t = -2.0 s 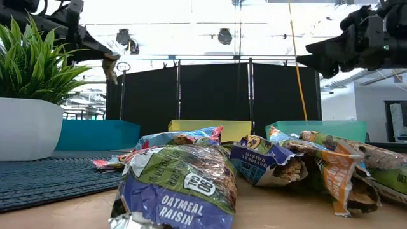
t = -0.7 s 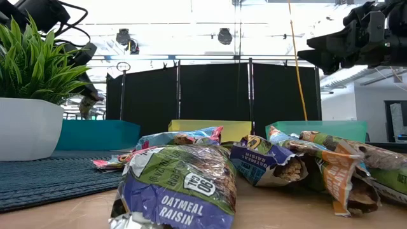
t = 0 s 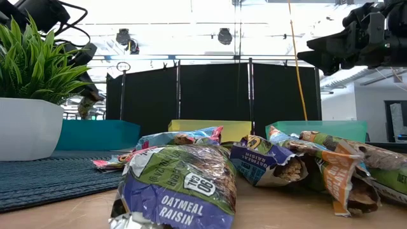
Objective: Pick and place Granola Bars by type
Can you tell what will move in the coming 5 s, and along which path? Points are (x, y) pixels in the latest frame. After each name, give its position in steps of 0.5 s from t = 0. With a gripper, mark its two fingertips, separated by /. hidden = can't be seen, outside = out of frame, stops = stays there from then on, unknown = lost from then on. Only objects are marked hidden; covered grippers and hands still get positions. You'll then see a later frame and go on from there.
robot's right gripper: (305, 49)/(298, 57) (305, 49)/(298, 57) (304, 50)/(298, 58) (321, 32)/(303, 44) (317, 77)/(297, 77) (304, 98)/(277, 101) (291, 121)/(259, 121) (284, 126)/(256, 126) (282, 133)/(262, 132) (282, 134)/(263, 134) (277, 131)/(262, 130)

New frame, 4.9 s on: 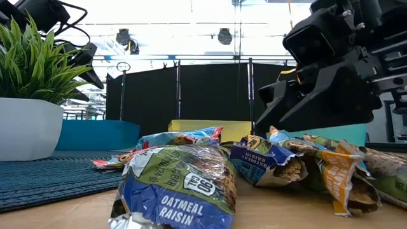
blue and orange granola bar: (328, 168) (330, 169) (301, 148) (244, 73) (235, 70) (226, 68) (218, 65) (217, 69) (220, 74) (223, 78) (216, 77)
robot's left gripper: (90, 100)/(105, 89) (90, 100)/(105, 89) (90, 100)/(105, 89) (90, 99)/(105, 89) (116, 76)/(123, 67) (133, 58)/(138, 49) (155, 70)/(159, 58) (197, 60)/(206, 41) (219, 60)/(230, 43) (217, 67)/(228, 57) (218, 66)/(224, 61)
robot's right gripper: (278, 128)/(260, 128) (269, 131)/(269, 131) (262, 102)/(262, 102) (248, 56)/(248, 56) (226, 48)/(226, 48) (223, 45)/(223, 45) (223, 44)/(223, 44) (225, 48)/(225, 48) stops

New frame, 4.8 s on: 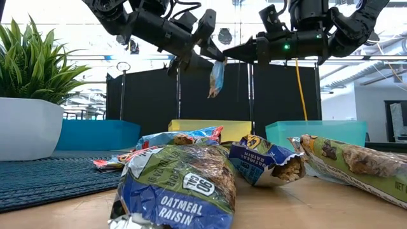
blue and orange granola bar: (217, 77) (215, 77) (202, 72) (167, 69) (143, 70) (130, 70) (118, 71) (100, 57) (90, 79) (87, 109) (86, 115)
robot's left gripper: (217, 67)/(225, 60) (221, 63)/(222, 63) (213, 62)/(213, 62) (177, 60)/(178, 60) (142, 46)/(142, 45) (123, 56)/(123, 56) (122, 56)/(122, 56) (112, 39)/(113, 39) (100, 75)/(101, 75) (95, 109)/(95, 109) (92, 111)/(93, 111)
robot's right gripper: (225, 50)/(225, 50) (225, 50)/(225, 50) (231, 50)/(233, 50) (270, 56)/(269, 58) (294, 55)/(292, 58) (302, 58)/(300, 62) (307, 75)/(304, 78) stops

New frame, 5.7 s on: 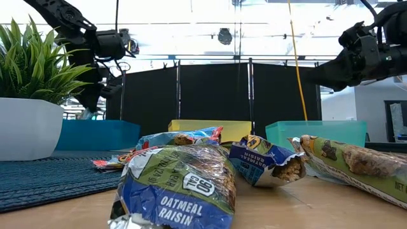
green and orange granola bar: (357, 167) (357, 167) (357, 167) (357, 167) (357, 167) (357, 167) (357, 167) (357, 167) (357, 167) (357, 167) (342, 159)
robot's left gripper: (91, 111)/(94, 111) (88, 110)/(96, 112) (106, 111)/(121, 111) (167, 77)/(170, 67) (170, 65)/(167, 56) (136, 74)/(134, 66) (118, 82)/(116, 75) (114, 85)/(113, 78) stops
robot's right gripper: (307, 74)/(304, 78) (307, 74)/(304, 78) (307, 74)/(304, 78) (307, 74)/(304, 78) (306, 72)/(304, 76) (305, 65)/(303, 71) (305, 66)/(304, 74) (318, 30)/(309, 42) (332, 28)/(330, 29) (369, 82)/(369, 82) (290, 152)/(290, 152)

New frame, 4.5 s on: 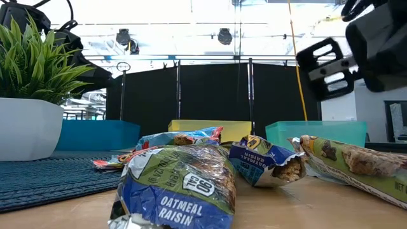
green and orange granola bar: (357, 167) (342, 159) (339, 157) (339, 157) (339, 157) (331, 157) (324, 152) (316, 114) (301, 43) (265, 40) (230, 38)
robot's left gripper: (115, 84)/(113, 77) (115, 85)/(113, 77) (115, 85)/(113, 77) (115, 85)/(113, 77) (115, 85)/(113, 77) (115, 85)/(113, 77) (115, 85)/(113, 77) (115, 85)/(113, 77) (116, 80)/(116, 75) (117, 72)/(117, 67) (117, 60)/(118, 52)
robot's right gripper: (369, 82)/(369, 82) (290, 152)/(290, 152) (297, 101)/(297, 101) outside/(359, 111) (359, 124)/(309, 113) (341, 147)/(296, 131) (325, 168)/(298, 153) (309, 153)/(307, 152) (304, 15)/(303, 15) (278, 2)/(278, 2) (223, 31)/(223, 31)

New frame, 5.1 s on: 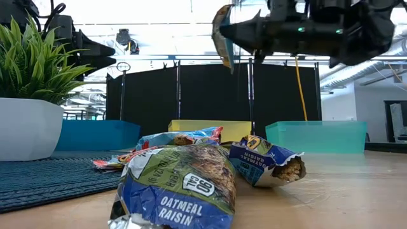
green and orange granola bar: (223, 38) (217, 44) (212, 50) (212, 55) (212, 54) (211, 54) (211, 53) (211, 53) (211, 54) (204, 57) (182, 64)
robot's left gripper: (117, 61)/(118, 53) (125, 45)/(124, 40) (174, 41)/(175, 42) (205, 35)/(210, 39) (200, 40)/(205, 47) (206, 35)/(211, 39) (206, 33)/(212, 37) (211, 28)/(216, 30) (211, 33)/(214, 34) (210, 38)/(210, 38) (181, 45)/(181, 45)
robot's right gripper: (219, 32)/(219, 32) (208, 43)/(208, 43) (209, 44)/(209, 44) (209, 45)/(209, 45) (209, 46)/(209, 46) (209, 46)/(209, 46) (209, 46)/(209, 46) (209, 46)/(209, 46) (209, 46)/(209, 46) (208, 50)/(208, 53) (258, 43)/(255, 52)

